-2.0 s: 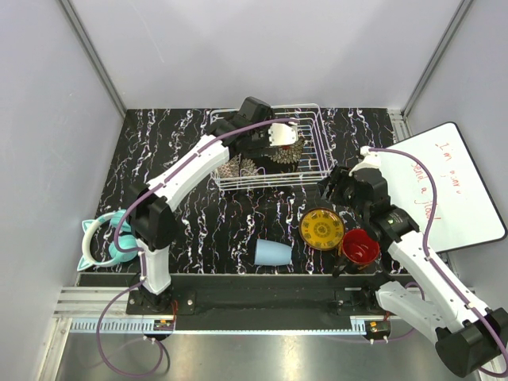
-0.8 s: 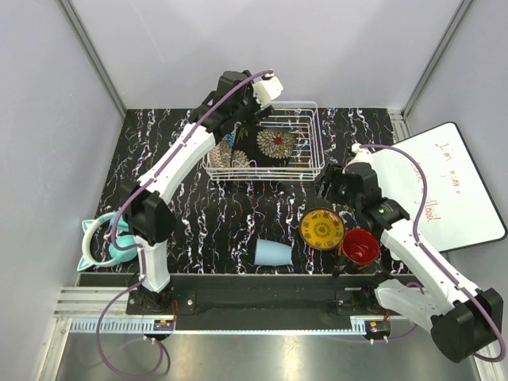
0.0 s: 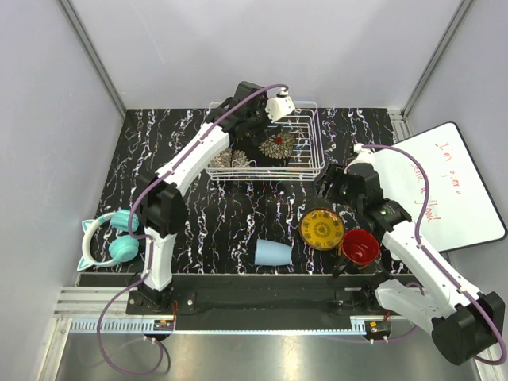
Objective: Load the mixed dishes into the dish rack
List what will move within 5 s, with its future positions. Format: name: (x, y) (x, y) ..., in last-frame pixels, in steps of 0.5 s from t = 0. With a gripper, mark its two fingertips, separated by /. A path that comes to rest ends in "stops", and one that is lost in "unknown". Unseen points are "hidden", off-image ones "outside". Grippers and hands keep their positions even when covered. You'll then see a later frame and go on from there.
robot's left gripper: (252, 109)/(264, 133) (254, 108)/(265, 133) (247, 125)/(255, 146) (243, 130)/(247, 139) (236, 135)/(241, 146) (234, 123)/(245, 146) (228, 95)/(245, 118) (160, 108)/(186, 120) (170, 131)/(192, 141) (174, 133)/(196, 143) (177, 133)/(199, 144)
robot's right gripper: (316, 183)/(333, 187) (316, 183)/(333, 187) (317, 183)/(333, 187) (319, 182)/(335, 186) (319, 183)/(336, 187) (320, 182)/(337, 187) (313, 176)/(334, 181) (301, 137)/(321, 142) (297, 134)/(315, 139) (294, 144)/(312, 148) (290, 150)/(307, 153)

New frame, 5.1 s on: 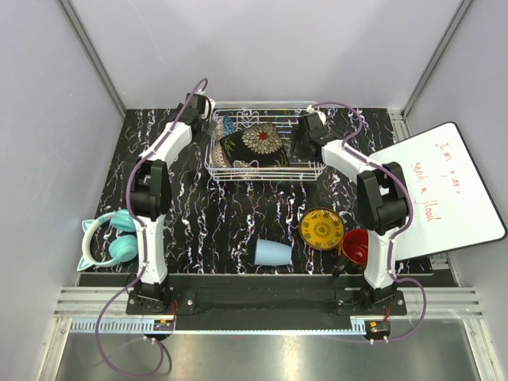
round yellow plate: (321, 229) (321, 229) (321, 229) (321, 229) (321, 229) (321, 229) (321, 229) (321, 229) (321, 229) (321, 228) (310, 224)
robot's left gripper: (177, 133)/(199, 144) (177, 133)/(199, 143) (179, 131)/(201, 142) (164, 119)/(190, 129) (155, 161)/(180, 170) (152, 159)/(179, 168) (161, 156)/(186, 166) (159, 150)/(185, 161) (160, 143)/(185, 153) stops
robot's right gripper: (289, 152)/(306, 156) (289, 158)/(306, 162) (291, 164)/(311, 167) (311, 146)/(335, 151) (269, 191)/(292, 184) (291, 224)/(314, 213) (322, 218)/(346, 221) (319, 221)/(340, 229) (319, 214)/(341, 223) (326, 220)/(348, 229) (320, 222)/(333, 229)

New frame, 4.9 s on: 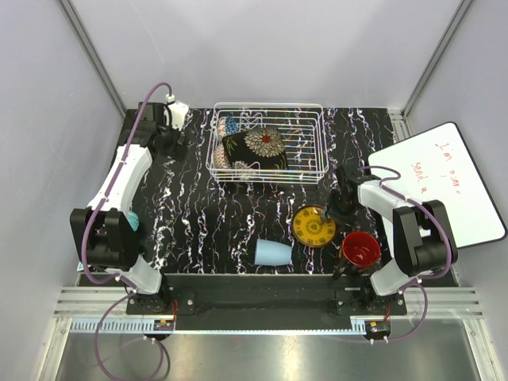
round yellow plate: (314, 226) (287, 210) (284, 206) (287, 209) (281, 204) (275, 199) (267, 188) (260, 172) (255, 152) (246, 121) (226, 94)
robot's left gripper: (158, 144)/(182, 155) (156, 143)/(181, 155) (146, 146)/(170, 160) (197, 182)/(209, 192) (227, 200)/(236, 207) (231, 198)/(240, 204) (237, 181)/(246, 187) (245, 163)/(253, 168) (251, 157)/(251, 157) (240, 119)/(240, 120) (215, 85)/(216, 86)
robot's right gripper: (322, 224)/(337, 231) (307, 214)/(308, 215) (304, 213)/(304, 213) (308, 216)/(308, 216) (304, 213)/(304, 213) (298, 201)/(298, 201) (289, 185)/(289, 185) (284, 173)/(284, 173) (280, 164)/(280, 164) (276, 153)/(291, 155) (295, 161)/(313, 164)

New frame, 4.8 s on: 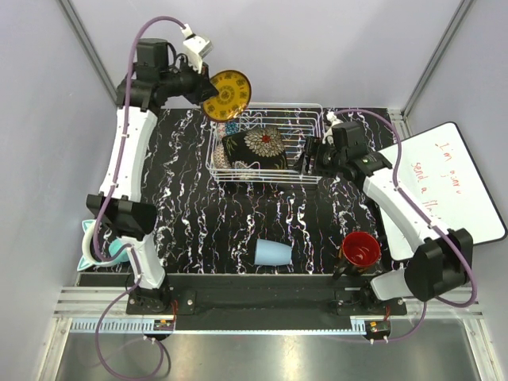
white wire dish rack: (268, 144) (268, 144) (268, 144) (268, 145) (275, 155) (280, 164) stops
black square floral plate: (255, 149) (255, 149) (255, 149) (255, 150) (261, 161) (265, 169) (267, 172) stops
round yellow plate: (226, 96) (225, 90) (226, 89) (228, 89) (234, 93) (243, 103) (262, 121) (275, 135) (275, 136) (275, 141) (275, 143)
blue and red patterned bowl: (227, 129) (227, 129) (227, 129) (228, 129) (235, 138) (241, 144) stops
brown patterned bowl: (224, 156) (224, 156) (224, 156) (224, 157) (229, 166) (232, 174) stops
robot's left gripper: (216, 91)/(217, 92) (214, 81)/(215, 82) (217, 90)/(218, 92) (218, 83)/(219, 84) (221, 81)/(222, 82) (239, 101)/(239, 103) (257, 111)/(257, 113) (272, 127)/(272, 129) (272, 129)/(272, 130) (271, 134)/(271, 136) (271, 134)/(271, 136)
robot's right gripper: (294, 167)/(312, 170) (270, 164)/(289, 158) (258, 168)/(275, 160) (255, 175)/(269, 167) (259, 184)/(271, 178) (269, 200)/(288, 193) (281, 178)/(302, 171) (289, 178)/(312, 173) (294, 180)/(318, 176) stops

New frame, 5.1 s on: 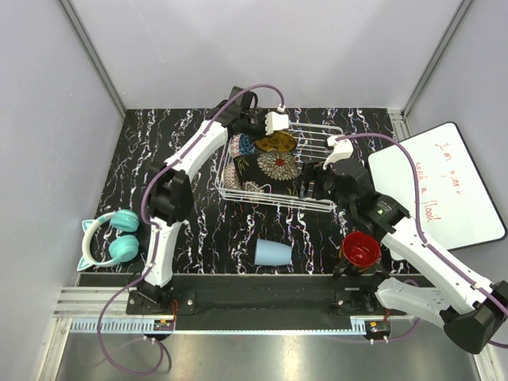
round yellow plate: (275, 143) (313, 153) (312, 153) (314, 155) (314, 155) (314, 154) (314, 154) (315, 155) (317, 158) (312, 156) (286, 137)
robot's left gripper: (271, 135)/(271, 136) (266, 140)/(266, 151) (269, 126)/(272, 149) (294, 109)/(300, 134) (296, 117)/(302, 141) (299, 137)/(301, 160) (299, 142)/(300, 160) (305, 142)/(305, 154) (309, 146)/(309, 148) (303, 141)/(303, 143) (271, 107)/(271, 108)
robot's right gripper: (294, 180)/(317, 177) (293, 180)/(316, 177) (296, 178)/(320, 176) (322, 169)/(347, 173) (335, 168)/(359, 176) (346, 162)/(369, 172) (333, 158)/(355, 166) (336, 166)/(358, 175) (343, 170)/(364, 179) stops

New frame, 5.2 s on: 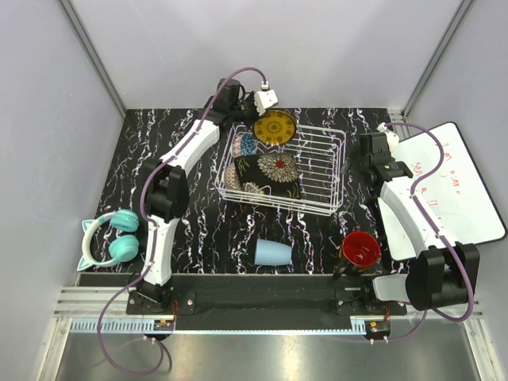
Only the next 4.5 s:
white wire dish rack: (283, 167) (283, 167) (283, 167) (283, 167) (283, 167) (283, 167) (281, 166) (268, 165) (264, 165) (264, 165)
black square floral plate: (268, 175) (268, 175) (268, 175) (268, 175) (268, 175) (268, 175) (266, 174) (253, 173) (249, 173) (248, 173)
round yellow plate: (275, 128) (270, 141) (270, 141) (270, 141) (270, 141) (270, 141) (268, 141) (254, 141) (249, 141) (249, 141)
blue and red patterned bowl: (244, 147) (244, 147) (244, 147) (244, 147) (244, 147) (244, 147) (241, 146) (227, 147) (223, 147) (222, 148)
brown patterned bowl: (233, 176) (233, 176) (233, 176) (233, 176) (233, 176) (233, 176) (232, 176) (220, 177) (216, 178) (215, 178)
robot's left gripper: (265, 114)/(266, 115) (261, 130)/(261, 131) (253, 122)/(261, 142) (240, 95)/(254, 116) (203, 112)/(223, 128) (209, 141)/(227, 154) (207, 157)/(224, 170) (199, 171)/(216, 186) (195, 174)/(213, 190) (185, 161)/(205, 178)
robot's right gripper: (347, 169)/(367, 179) (347, 170)/(367, 180) (346, 170)/(366, 180) (345, 167)/(366, 178) (345, 153)/(365, 164) (339, 166)/(352, 171) (332, 168)/(341, 171) (316, 162)/(326, 164) (306, 164)/(327, 168) (331, 176)/(356, 184)

